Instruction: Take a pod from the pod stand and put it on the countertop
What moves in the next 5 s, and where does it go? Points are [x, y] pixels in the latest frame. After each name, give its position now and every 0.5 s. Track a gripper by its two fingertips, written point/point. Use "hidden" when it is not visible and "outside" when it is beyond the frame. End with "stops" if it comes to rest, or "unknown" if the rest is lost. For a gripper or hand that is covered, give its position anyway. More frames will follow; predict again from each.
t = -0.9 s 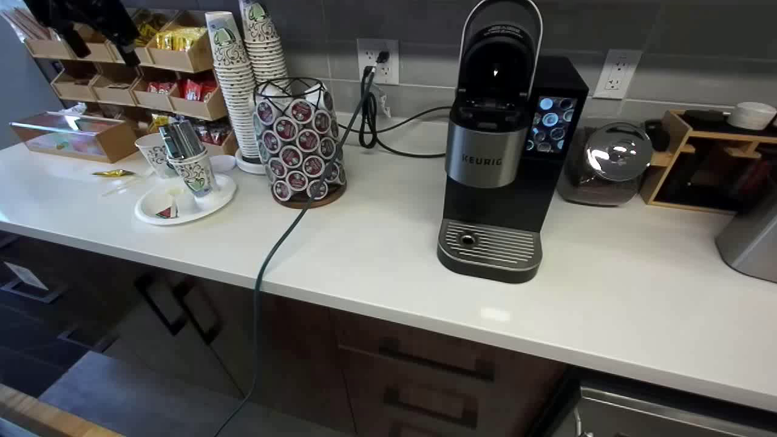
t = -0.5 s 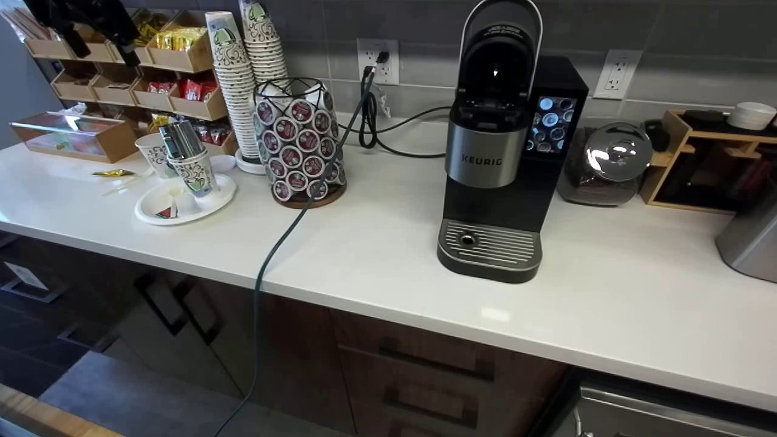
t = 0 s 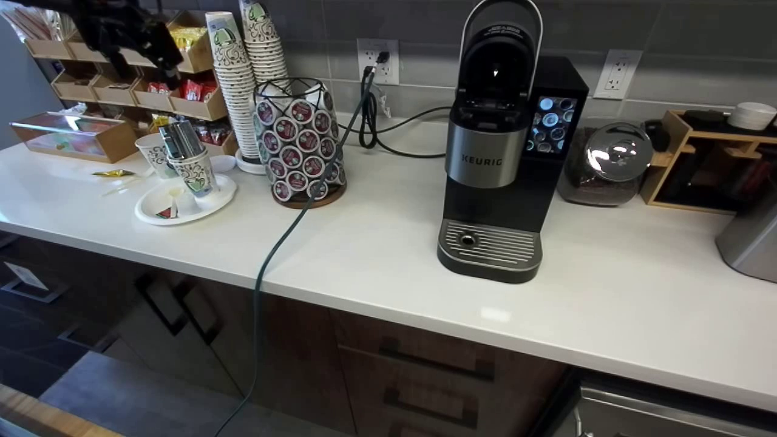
gripper: [170, 86]/[126, 76] [247, 123]/[209, 112] [267, 121]/[230, 113] [273, 114]/[238, 108] [273, 118]/[239, 112] [269, 121]/[238, 114] [270, 123]/[240, 116] [274, 123]/[245, 116] [278, 124]/[250, 117] stops

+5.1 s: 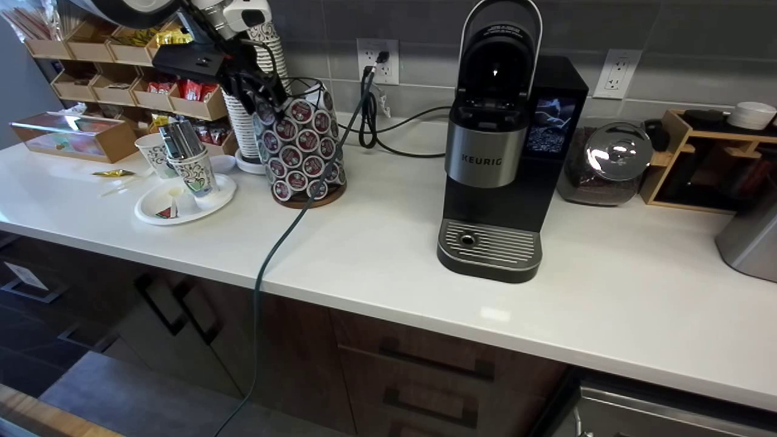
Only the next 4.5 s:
coffee pod with dark red lid: [267, 110] [266, 110] [248, 109] [187, 146] [175, 203] [217, 226] [225, 226] [223, 244] [222, 252] [222, 252]
gripper: [280, 120]/[254, 113] [277, 121]/[258, 117] [259, 119]/[235, 115] [192, 157]/[162, 151] [186, 209]/[160, 208] [224, 223]/[201, 229] [231, 223]/[208, 230] [226, 237]/[201, 244] [232, 232]/[192, 241] [236, 205]/[197, 202]

